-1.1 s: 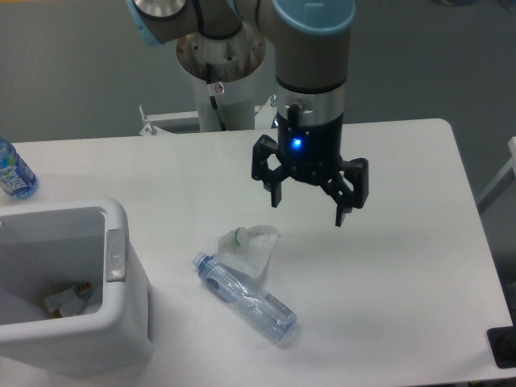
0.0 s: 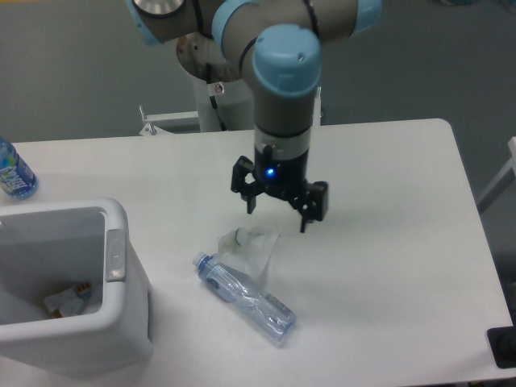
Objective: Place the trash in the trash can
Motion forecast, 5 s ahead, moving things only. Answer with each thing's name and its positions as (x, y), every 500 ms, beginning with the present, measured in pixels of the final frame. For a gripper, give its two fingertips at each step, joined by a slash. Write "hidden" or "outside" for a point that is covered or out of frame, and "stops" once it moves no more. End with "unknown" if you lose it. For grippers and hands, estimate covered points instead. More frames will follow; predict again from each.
crumpled white wrapper: (249, 250) (249, 250) (249, 250) (253, 245) (259, 237) (234, 243) (123, 236) (84, 273) (77, 294) stops
gripper: (299, 228)/(250, 212) (255, 235)/(223, 206) (240, 253)/(213, 224) (227, 239)/(227, 239) (233, 226)/(233, 226) (221, 221)/(221, 221) (130, 198)/(130, 198) (41, 222)/outside (155, 243)/(84, 228) (307, 262)/(262, 283) (308, 293)/(269, 314)

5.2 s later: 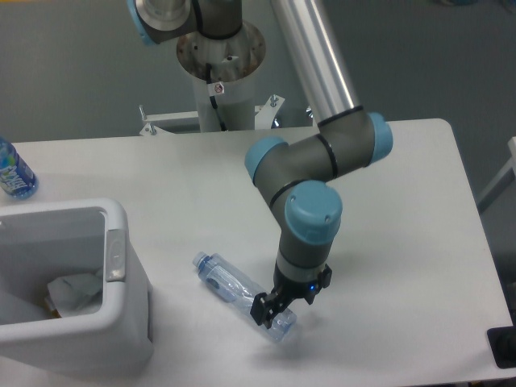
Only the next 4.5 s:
clear plastic bottle: (246, 298) (246, 298) (246, 298) (251, 288) (258, 282) (268, 279) (178, 255) (44, 262) (75, 264) (95, 264)
gripper: (303, 301)/(264, 322) (291, 313)/(253, 333) (294, 315)/(256, 335) (288, 319)/(263, 333) (293, 317)/(266, 331) (318, 312)/(279, 325) (224, 276)/(163, 277) (47, 294)/outside (59, 297)/outside (226, 280)/(144, 277)

